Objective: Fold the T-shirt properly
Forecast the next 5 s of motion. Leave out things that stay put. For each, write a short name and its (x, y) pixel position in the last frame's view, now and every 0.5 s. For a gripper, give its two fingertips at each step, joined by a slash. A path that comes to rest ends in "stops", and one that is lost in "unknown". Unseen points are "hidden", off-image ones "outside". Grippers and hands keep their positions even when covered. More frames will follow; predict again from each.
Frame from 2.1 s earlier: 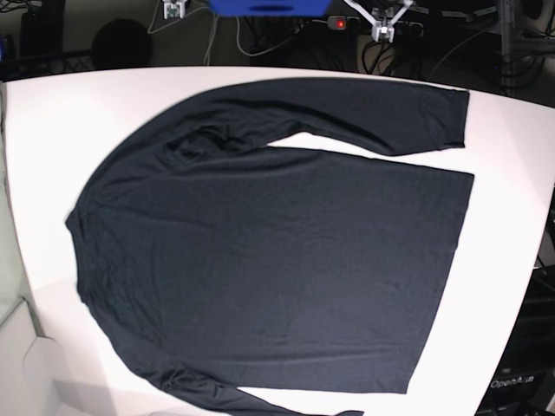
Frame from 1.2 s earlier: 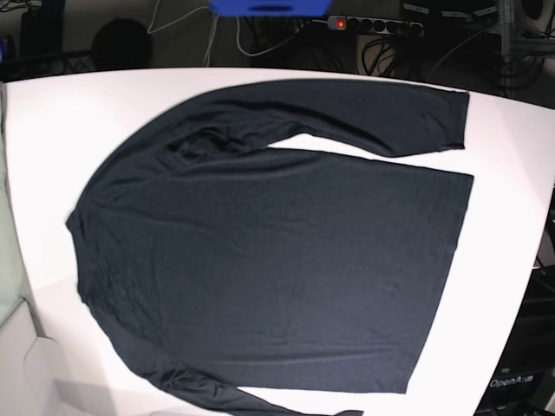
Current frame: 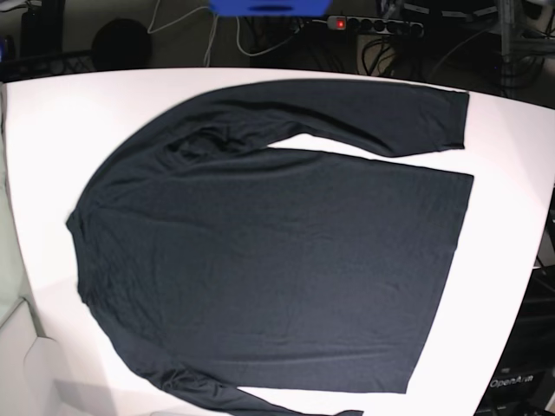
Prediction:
robot's left gripper: (386, 19)/(386, 19) (445, 65)/(445, 65) (473, 82)/(455, 83) (496, 82)/(480, 84) (486, 102)/(469, 103) (482, 102)/(465, 103) (486, 99)/(470, 102) (469, 107)/(452, 109) (468, 106)/(451, 107) (465, 108)/(449, 110) (457, 110)/(456, 110)
robot's right gripper: outside (131, 58)/(128, 58) (176, 84)/(166, 86) (177, 92)/(164, 95) (177, 97)/(164, 100) (177, 101)/(165, 104) (178, 106)/(165, 109) stops

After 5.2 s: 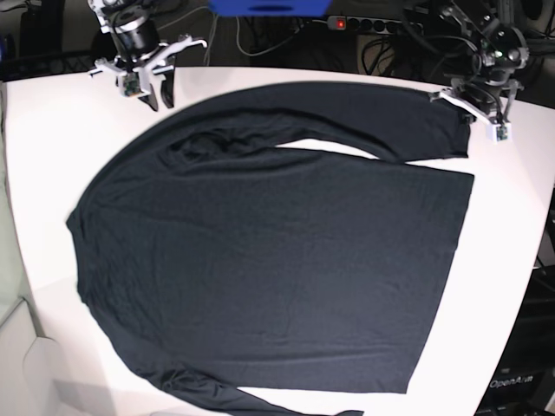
dark long-sleeved T-shirt: (267, 244) (267, 244) (267, 244) (267, 244) (267, 244) (267, 245) (267, 246) (267, 248) (266, 254) (264, 264) (262, 271)
robot's left gripper: (458, 113)/(456, 113) (458, 113)/(456, 113) (458, 112)/(456, 112) (458, 112)/(456, 112) (458, 111)/(456, 112) (458, 111)/(456, 112) (458, 111)/(456, 112) (458, 112)/(457, 112) (468, 117)/(466, 118) (483, 155)/(481, 155) (472, 210)/(470, 210)
robot's right gripper: (177, 106)/(165, 109) (170, 127)/(155, 132) (164, 134)/(144, 136) (161, 134)/(142, 132) (172, 125)/(155, 124) (176, 135)/(159, 135) (171, 142)/(165, 142) (156, 154)/(154, 154) (172, 159)/(170, 160) (171, 185)/(169, 185) (160, 222)/(157, 222)

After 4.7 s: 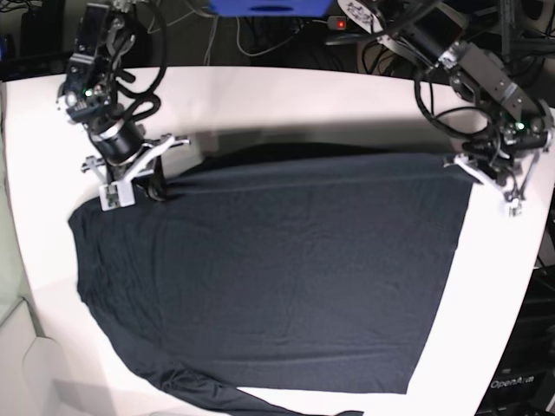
robot's left gripper: (481, 177)/(479, 177) (465, 213)/(463, 213) (468, 208)/(467, 208) (469, 205)/(467, 205) (480, 205)/(465, 207) (484, 199)/(468, 201) (486, 180)/(470, 182) (474, 175)/(459, 175) (470, 159)/(457, 161) (467, 171)/(455, 175) (461, 176)/(450, 180)
robot's right gripper: (166, 198)/(164, 198) (157, 224)/(155, 225) (159, 227)/(156, 227) (176, 230)/(174, 230) (167, 229)/(165, 229) (176, 212)/(157, 218) (126, 203)/(103, 202) (130, 192)/(110, 187) (130, 188)/(111, 184) stops

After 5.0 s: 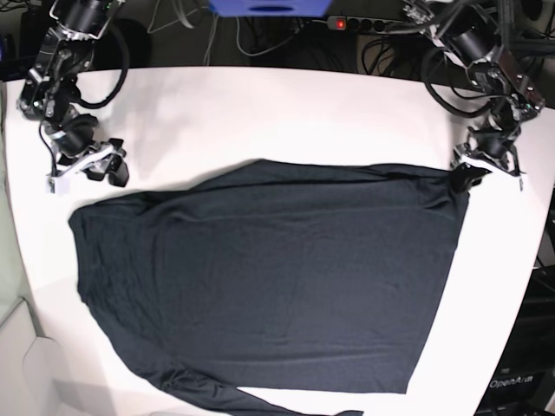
dark long-sleeved T-shirt: (260, 276) (259, 276) (259, 276) (258, 276) (258, 276) (258, 276) (258, 276) (256, 273) (257, 263) (258, 258) (256, 259)
robot's left gripper: (461, 176)/(450, 180) (449, 180)/(439, 185) (442, 180)/(441, 181) (435, 183)/(434, 183) (435, 182)/(434, 183) (435, 182)/(434, 182) (435, 182)/(434, 183) (438, 186)/(438, 186) (453, 168)/(452, 168) (457, 156)/(456, 157) (456, 194)/(456, 194)
robot's right gripper: (127, 185)/(107, 181) (126, 186)/(106, 181) (129, 184)/(109, 181) (128, 203)/(108, 200) (123, 203)/(104, 198) (129, 211)/(112, 204) (129, 218)/(123, 215) (114, 206)/(112, 205) (109, 194)/(107, 194) (106, 181)/(104, 181) (94, 210)/(92, 209)

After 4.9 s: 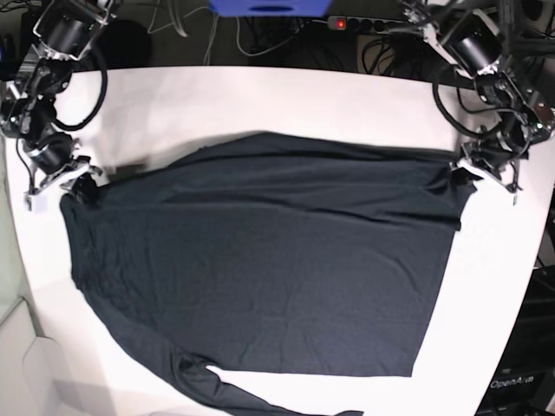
robot's left gripper: (456, 181)/(455, 181) (450, 195)/(449, 196) (450, 190)/(449, 190) (457, 182)/(456, 183) (457, 178)/(456, 178) (458, 174)/(457, 175) (458, 174)/(457, 174) (458, 174)/(457, 175) (457, 174)/(456, 175) (457, 174)/(456, 175) (455, 191)/(454, 191)
robot's right gripper: (95, 205)/(93, 204) (93, 217)/(91, 216) (94, 208)/(93, 207) (97, 189)/(95, 189) (99, 169)/(98, 168) (102, 170)/(90, 167) (122, 154)/(107, 150) (159, 154)/(145, 149) (188, 157)/(174, 154) (198, 164)/(195, 164) (188, 175)/(186, 175)

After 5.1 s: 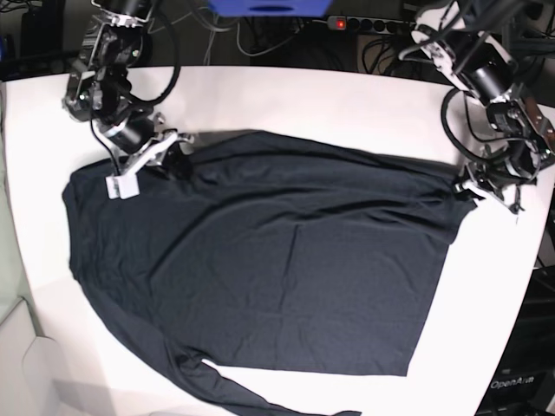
dark long-sleeved T-shirt: (253, 257) (245, 274) (245, 287) (244, 289) stops
robot's left gripper: (456, 195)/(455, 195) (449, 242)/(448, 242) (457, 278)/(456, 278) (438, 283)/(437, 283) (435, 303)/(434, 303) (431, 300)/(430, 300) (442, 296)/(426, 296) (428, 275)/(410, 275) (417, 268)/(411, 268) (415, 258)/(410, 258) (433, 243)/(427, 244)
robot's right gripper: (191, 179)/(189, 179) (186, 221)/(184, 221) (172, 252)/(171, 252) (167, 263)/(165, 263) (186, 273)/(184, 273) (178, 275)/(176, 275) (181, 260)/(168, 260) (144, 245)/(127, 243) (128, 247)/(123, 246) (128, 228)/(123, 227) (125, 213)/(121, 212)

